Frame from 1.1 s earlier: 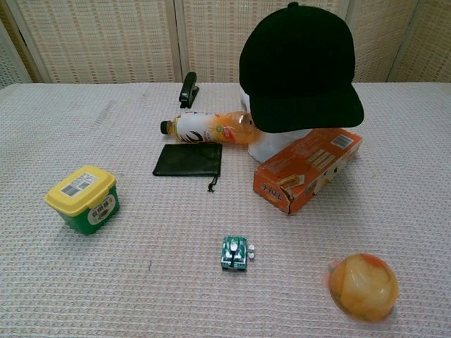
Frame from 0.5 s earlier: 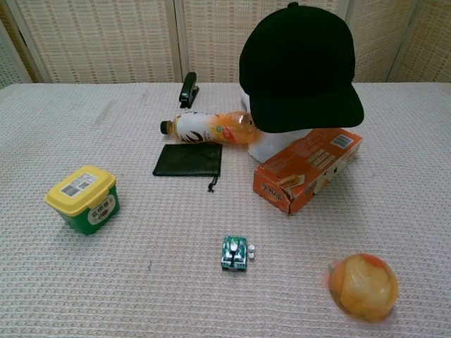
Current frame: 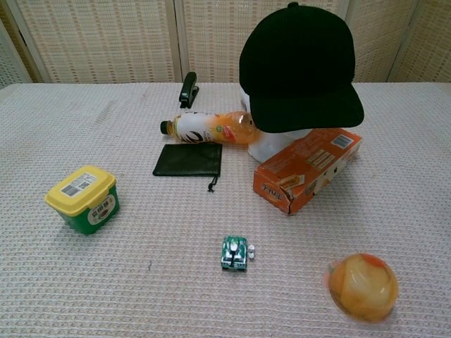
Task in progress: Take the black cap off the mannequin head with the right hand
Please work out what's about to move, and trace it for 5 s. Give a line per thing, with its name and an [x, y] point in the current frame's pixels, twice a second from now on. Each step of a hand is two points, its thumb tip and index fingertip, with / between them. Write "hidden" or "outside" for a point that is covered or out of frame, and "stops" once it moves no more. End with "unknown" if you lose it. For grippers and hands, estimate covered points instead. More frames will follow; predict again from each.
black baseball cap: [300, 70] [300, 70] [300, 70] [300, 68] [306, 48] [327, 32] [366, 34] [406, 66] [396, 108] [390, 119] [390, 119]
five-fingered robot hand: outside [377, 132]/[371, 86] [333, 139]/[326, 93] [326, 121]/[322, 101] [341, 76]/[343, 60] [362, 27]/[363, 10] outside outside [444, 111]/[435, 82] [408, 135]/[389, 77] outside

